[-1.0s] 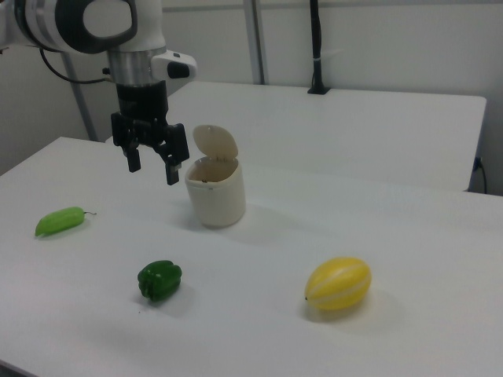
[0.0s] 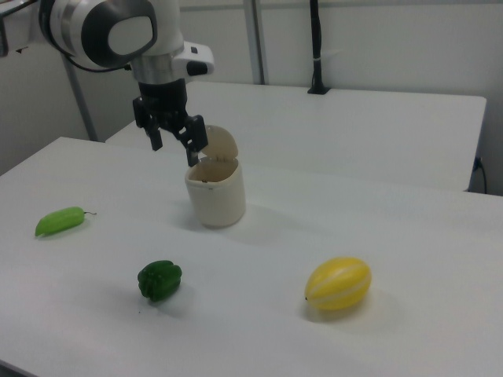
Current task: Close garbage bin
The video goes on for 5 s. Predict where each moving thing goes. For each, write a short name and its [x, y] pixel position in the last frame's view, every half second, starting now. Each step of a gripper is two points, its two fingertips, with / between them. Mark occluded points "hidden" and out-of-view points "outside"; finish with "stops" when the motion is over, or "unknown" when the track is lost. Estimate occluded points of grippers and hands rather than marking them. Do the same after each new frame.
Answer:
cream garbage bin lid: [215, 142] [215, 142] [215, 142] [215, 142] [215, 142] [214, 144] [212, 154] [212, 164] [213, 168] stops
gripper: [194, 163]/[161, 149] [190, 129]/[181, 126] [210, 105]/[210, 105] [213, 104]/[213, 104] [217, 117]/[217, 117] [216, 127]/[216, 127] [208, 146]/[208, 146] [207, 162]/[207, 162] [209, 174]/[209, 174] [208, 174]/[208, 174] [191, 170]/[189, 169]

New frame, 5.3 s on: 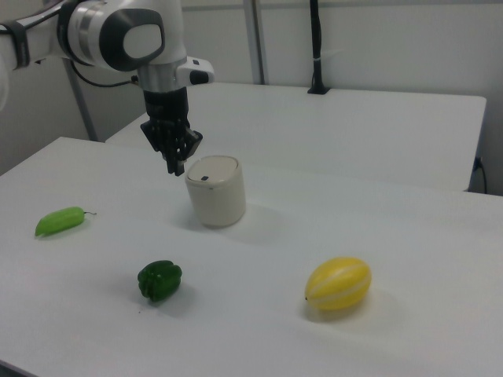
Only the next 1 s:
gripper: [181, 174]/[176, 172] [175, 187]/[149, 178] [174, 187]/[143, 175]

